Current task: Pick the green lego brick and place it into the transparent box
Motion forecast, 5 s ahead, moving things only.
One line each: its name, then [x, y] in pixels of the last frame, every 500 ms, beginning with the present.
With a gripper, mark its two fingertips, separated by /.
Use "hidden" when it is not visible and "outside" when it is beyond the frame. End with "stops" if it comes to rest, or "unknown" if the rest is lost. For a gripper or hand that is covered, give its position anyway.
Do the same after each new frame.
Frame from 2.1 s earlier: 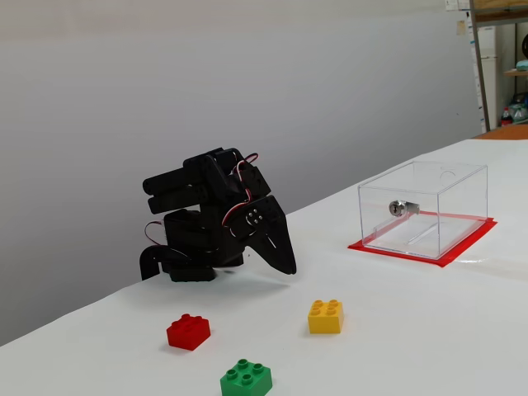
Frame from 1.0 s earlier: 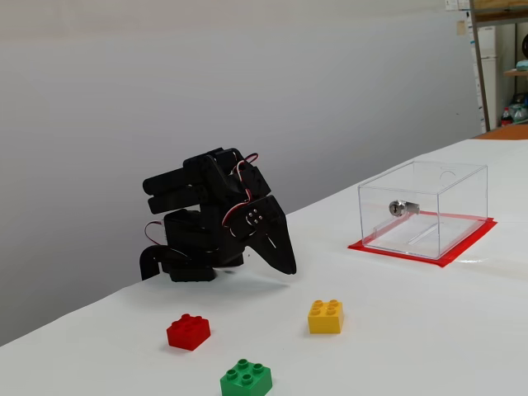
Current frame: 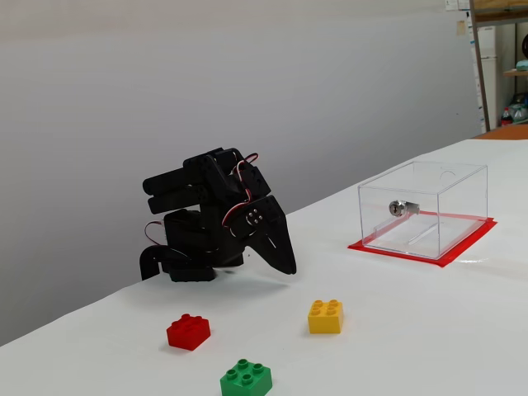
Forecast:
gripper: [293, 276]/[293, 276] [293, 275]/[293, 275] [296, 243]/[296, 243] [297, 218]/[297, 218] [290, 226]/[290, 226] [277, 279]/[277, 279] [251, 324]/[251, 324] [240, 333]/[218, 339] [237, 350]/[204, 362] [245, 341]/[205, 362] [254, 353]/[213, 376]

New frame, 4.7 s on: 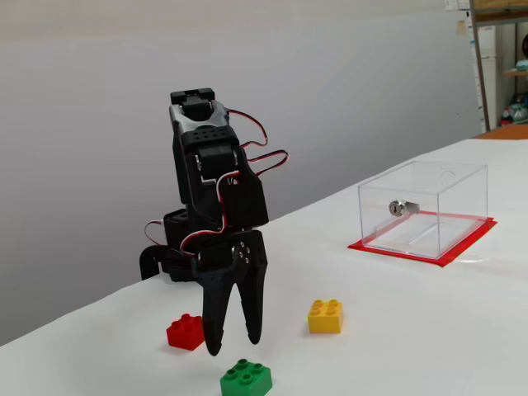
green lego brick: [246, 382] [246, 382] [246, 382] [246, 382] [249, 376] [252, 370] [257, 289] [290, 196] [350, 152] [396, 127] [411, 121]
gripper: [248, 344]/[206, 364] [256, 358]/[216, 384] [259, 372]/outside [260, 376]/outside [259, 379]/[234, 394] [256, 379]/[237, 391] [266, 317]/[241, 323] [308, 224]/[282, 227] [364, 178]/[347, 182] [414, 148]/[413, 151] [409, 135]/[417, 136]

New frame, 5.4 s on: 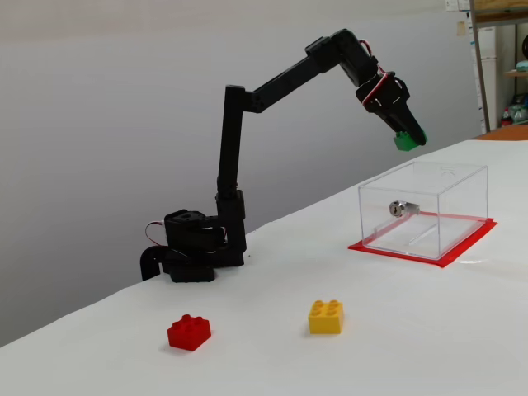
green lego brick: [410, 138] [410, 170] [411, 201] [411, 227] stops
gripper: [401, 148]/[411, 151] [412, 161]/[423, 165] [410, 160]/[430, 165] [409, 161]/[413, 162] [416, 133]/[416, 133] [398, 101]/[398, 101] [343, 92]/[343, 92] [315, 163]/[315, 164] [313, 220]/[313, 220] [311, 249]/[311, 249] [302, 275]/[302, 275]

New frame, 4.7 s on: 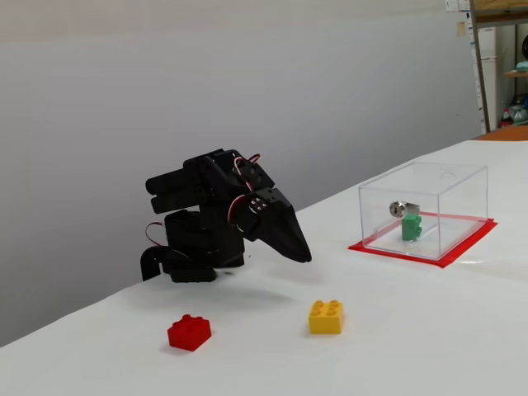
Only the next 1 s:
gripper: [309, 264]/[308, 264] [294, 277]/[294, 277] [288, 278]/[288, 278]

